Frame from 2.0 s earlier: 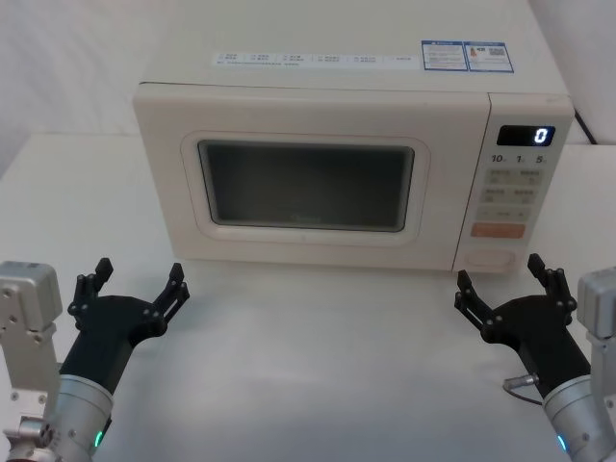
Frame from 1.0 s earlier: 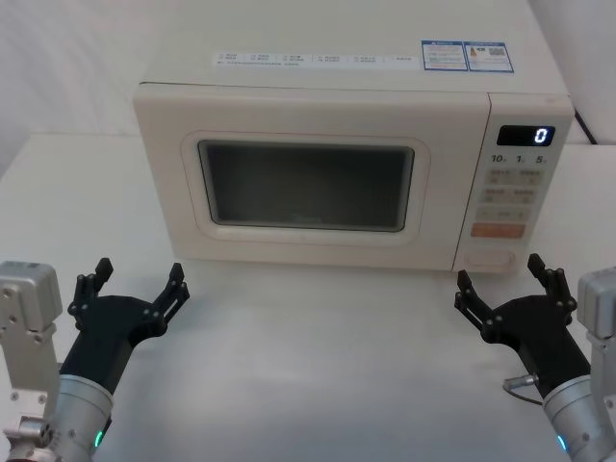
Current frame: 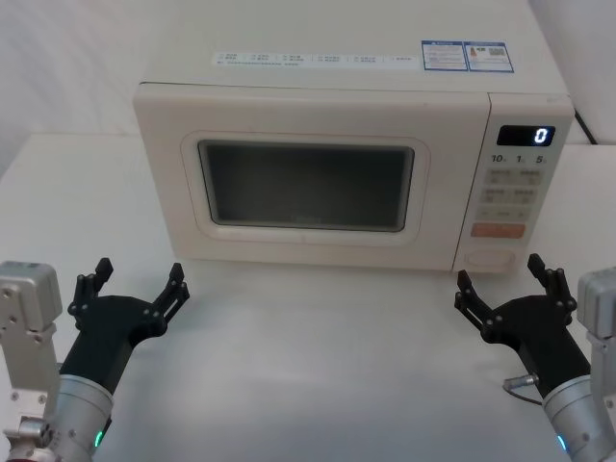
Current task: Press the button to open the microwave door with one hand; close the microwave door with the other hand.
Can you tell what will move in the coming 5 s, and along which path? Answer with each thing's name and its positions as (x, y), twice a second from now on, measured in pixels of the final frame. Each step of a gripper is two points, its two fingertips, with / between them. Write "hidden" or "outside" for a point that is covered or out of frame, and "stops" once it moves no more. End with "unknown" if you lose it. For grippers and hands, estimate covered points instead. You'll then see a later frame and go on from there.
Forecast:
right gripper: (462, 273)/(534, 257) (465, 272)/(531, 257) (479, 268)/(517, 259) (492, 268)/(507, 264) (496, 269)/(503, 268) (493, 271)/(501, 270) (491, 273)/(499, 272) (487, 269)/(495, 268) (483, 264)/(490, 263) (483, 260)/(491, 259) (490, 258)/(497, 257)

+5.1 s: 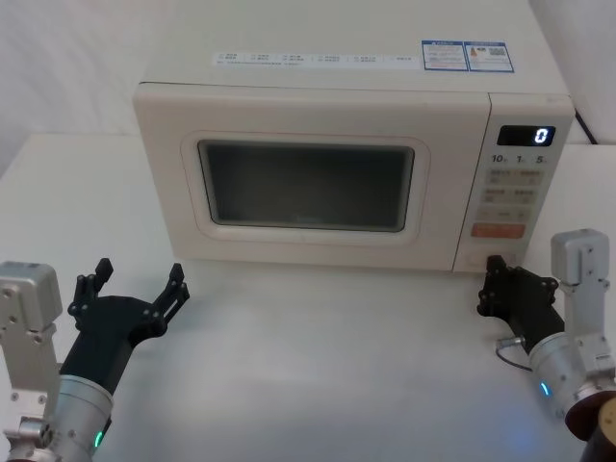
cream microwave door with window: (311, 175) (311, 175) (309, 175) (307, 174) (307, 177) (308, 180) (259, 251) (201, 292) stops
right gripper: (491, 258)/(499, 257) (495, 255)/(502, 254) (491, 253)/(498, 252) (487, 251)/(495, 250) (481, 251)/(489, 250) (475, 251)/(483, 250) (477, 252)/(485, 251) (484, 255)/(492, 255) (485, 267)/(500, 262) (482, 276)/(516, 263) (478, 284)/(532, 263)

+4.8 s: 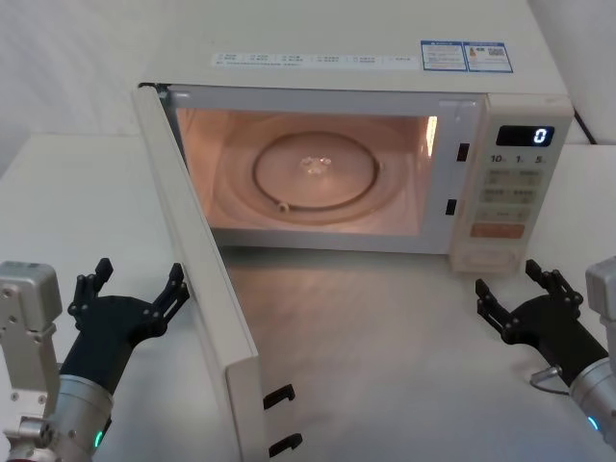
left gripper: (106, 261)/(177, 266) (106, 261)/(177, 266) (106, 261)/(177, 266) (106, 261)/(177, 266) (106, 261)/(177, 266) (106, 261)/(177, 266) (106, 261)/(177, 266) (108, 261)/(175, 265) (118, 260)/(166, 264) (133, 264)/(148, 265) (136, 267)/(143, 267)

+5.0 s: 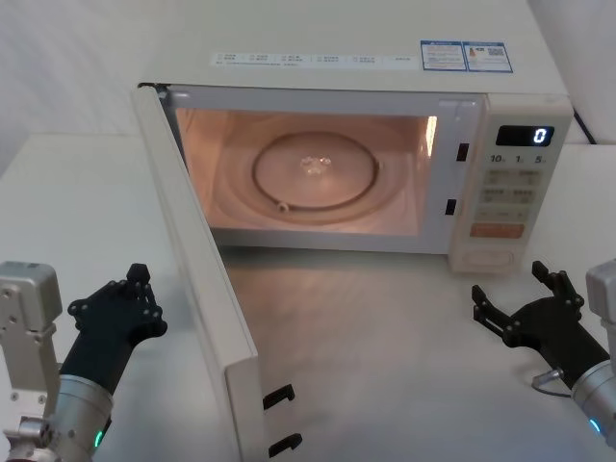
cream microwave door with window: (204, 292) (204, 292) (204, 292) (204, 292) (204, 292) (244, 279) (285, 247) (303, 218) (309, 203) (310, 194) (311, 184)
left gripper: (136, 267)/(143, 267) (139, 266)/(146, 267) (93, 247)/(102, 249) (108, 229)/(117, 234) (154, 222)/(164, 227) (193, 204)/(202, 209) (244, 177)/(253, 181) (271, 165)/(280, 168) (291, 154)/(299, 158) (299, 143)/(307, 147) (308, 134)/(317, 138)

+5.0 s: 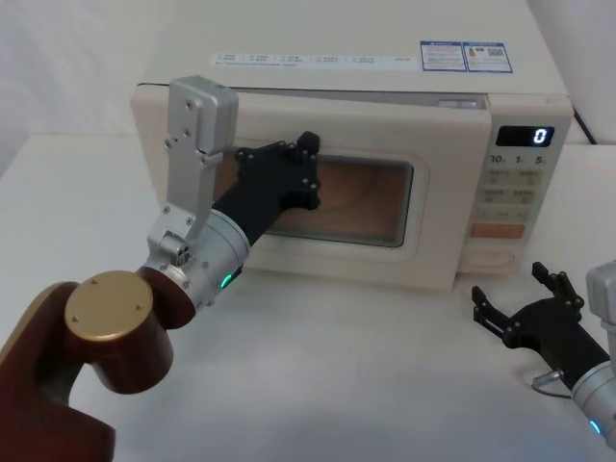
left gripper: (308, 134)/(317, 138) (314, 128)/(322, 132) (315, 127)/(323, 131) (314, 126)/(322, 129) (312, 124)/(321, 126) (311, 124)/(320, 127) (306, 134)/(314, 137) (277, 167)/(293, 172) (207, 199)/(252, 213) (148, 243)/(210, 258) (126, 259)/(194, 275)

